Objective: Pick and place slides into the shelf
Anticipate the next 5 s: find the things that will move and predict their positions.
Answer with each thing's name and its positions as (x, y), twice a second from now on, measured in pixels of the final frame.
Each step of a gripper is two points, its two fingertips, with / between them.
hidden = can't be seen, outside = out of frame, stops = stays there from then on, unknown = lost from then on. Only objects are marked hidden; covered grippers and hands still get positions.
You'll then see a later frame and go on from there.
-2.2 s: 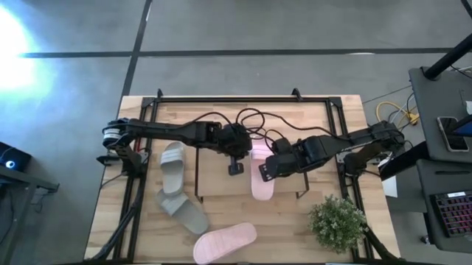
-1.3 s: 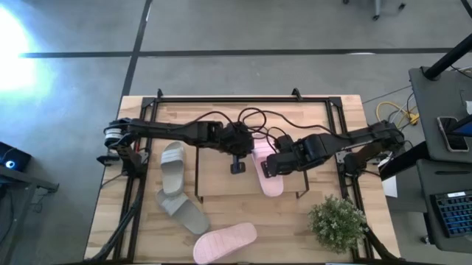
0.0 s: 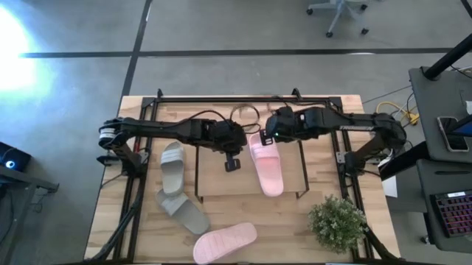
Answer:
robot's left gripper: (242, 149)/(242, 149) (237, 150)/(237, 150) (232, 153)/(232, 153) (222, 160)/(222, 160) (187, 193)/(187, 193) (170, 224)/(170, 224) (174, 249)/(174, 249) (176, 250)/(176, 252) (185, 257)/(187, 259) (197, 246)/(199, 250) (190, 253)/(193, 257)
robot's right gripper: (274, 133)/(274, 133) (269, 140)/(269, 140) (270, 144)/(270, 144) (264, 136)/(264, 135) (253, 205)/(254, 202) (245, 218)/(249, 212) (245, 213)/(251, 211) (254, 230)/(261, 225) (257, 233)/(265, 227) stops

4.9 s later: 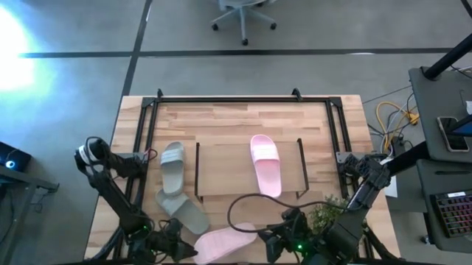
pink slide sandal: (224, 243) (224, 243) (225, 243) (228, 245) (230, 247) (228, 245) (222, 238) (222, 206) (222, 204) (225, 211) (230, 212)
robot's left gripper: (193, 250)/(196, 255) (187, 249)/(191, 253) (195, 252)/(198, 256) (201, 251)/(204, 254) (206, 249)/(207, 251) (211, 260)/(211, 261) (186, 252)/(186, 252) (189, 212)/(189, 213) (190, 209)/(190, 209) (194, 216)/(194, 217) (196, 215)/(196, 215)
robot's right gripper: (259, 233)/(267, 227) (259, 234)/(267, 228) (259, 234)/(267, 228) (259, 234)/(267, 228) (259, 234)/(267, 228) (260, 234)/(268, 229) (269, 232)/(277, 225) (274, 233)/(281, 228) (270, 216)/(277, 214) (238, 211)/(244, 208) (231, 208)/(238, 205)

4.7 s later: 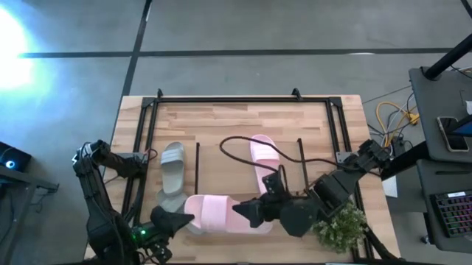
pink slide sandal: (227, 215) (233, 211) (236, 203) (235, 198) (238, 179) (240, 169) (240, 161) (236, 164) (231, 169) stops
robot's left gripper: (194, 217)/(194, 217) (200, 214)/(200, 214) (205, 206)/(205, 206) (202, 200)/(202, 203) (192, 205)/(192, 209) (199, 187)/(201, 191) (200, 174)/(203, 178) (181, 157)/(183, 160) (181, 152)/(184, 154) (198, 151)/(201, 154) (207, 159)/(208, 160)
robot's right gripper: (233, 208)/(240, 205) (227, 207)/(233, 204) (220, 209)/(226, 206) (224, 204)/(224, 204) (226, 182)/(226, 182) (216, 171)/(217, 171) (224, 155)/(225, 155) (225, 149)/(226, 149) (221, 154)/(222, 155) stops

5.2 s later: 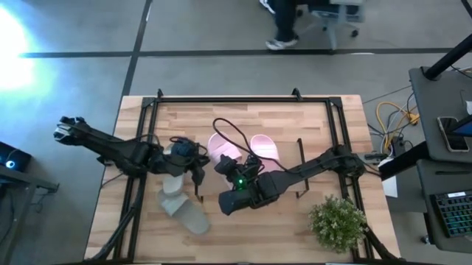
pink slide sandal: (232, 169) (232, 173) (224, 181) (215, 184) (215, 183) (220, 183) (226, 180) (226, 179) (238, 178) (238, 172) (238, 172)
robot's left gripper: (210, 157)/(210, 159) (211, 153)/(213, 156) (214, 151)/(216, 154) (200, 149)/(202, 152) (201, 164)/(203, 168) (208, 167)/(210, 171) (211, 168)/(212, 172) (210, 174)/(211, 178) (224, 174)/(225, 178) (220, 164)/(221, 167) (220, 188)/(220, 192)
robot's right gripper: (222, 155)/(223, 156) (223, 159)/(228, 163) (219, 168)/(226, 169) (232, 172)/(239, 173) (220, 201)/(224, 200) (232, 188)/(234, 188) (241, 172)/(243, 172) (254, 176)/(257, 176) (256, 184)/(258, 184) (262, 197)/(264, 196) (266, 189)/(268, 189)

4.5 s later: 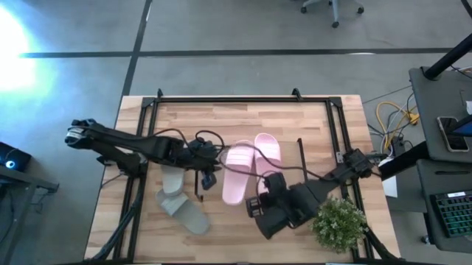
robot's left gripper: (220, 164)/(221, 167) (220, 188)/(220, 192) (225, 201)/(226, 205) (230, 195)/(231, 199) (224, 187)/(225, 191) (220, 172)/(222, 175) (228, 161)/(230, 164) (220, 170)/(221, 173) (228, 178)/(229, 181) (227, 179)/(228, 183) (216, 176)/(217, 179)
robot's right gripper: (262, 197)/(264, 196) (266, 189)/(268, 189) (270, 191)/(272, 191) (272, 196)/(274, 195) (269, 192)/(272, 192) (278, 188)/(280, 188) (286, 189)/(288, 189) (287, 188)/(289, 188) (287, 186)/(289, 185) (280, 176)/(282, 176) (281, 191)/(283, 190)

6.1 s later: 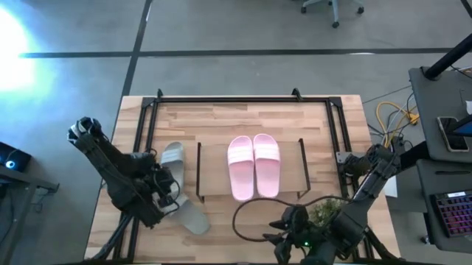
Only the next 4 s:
gray slide sandal: (173, 169) (173, 169) (173, 169) (173, 169) (173, 167) (174, 166) (172, 163) (170, 158) (185, 160)
robot's left gripper: (170, 169)/(174, 178) (163, 160)/(169, 167) (164, 163)/(168, 171) (171, 156)/(176, 164) (177, 151)/(180, 160) (175, 150)/(178, 158) (175, 148)/(175, 148) (164, 139)/(164, 139) (190, 144)/(190, 144)
robot's right gripper: (264, 235)/(269, 226) outside outside outside outside outside outside outside outside

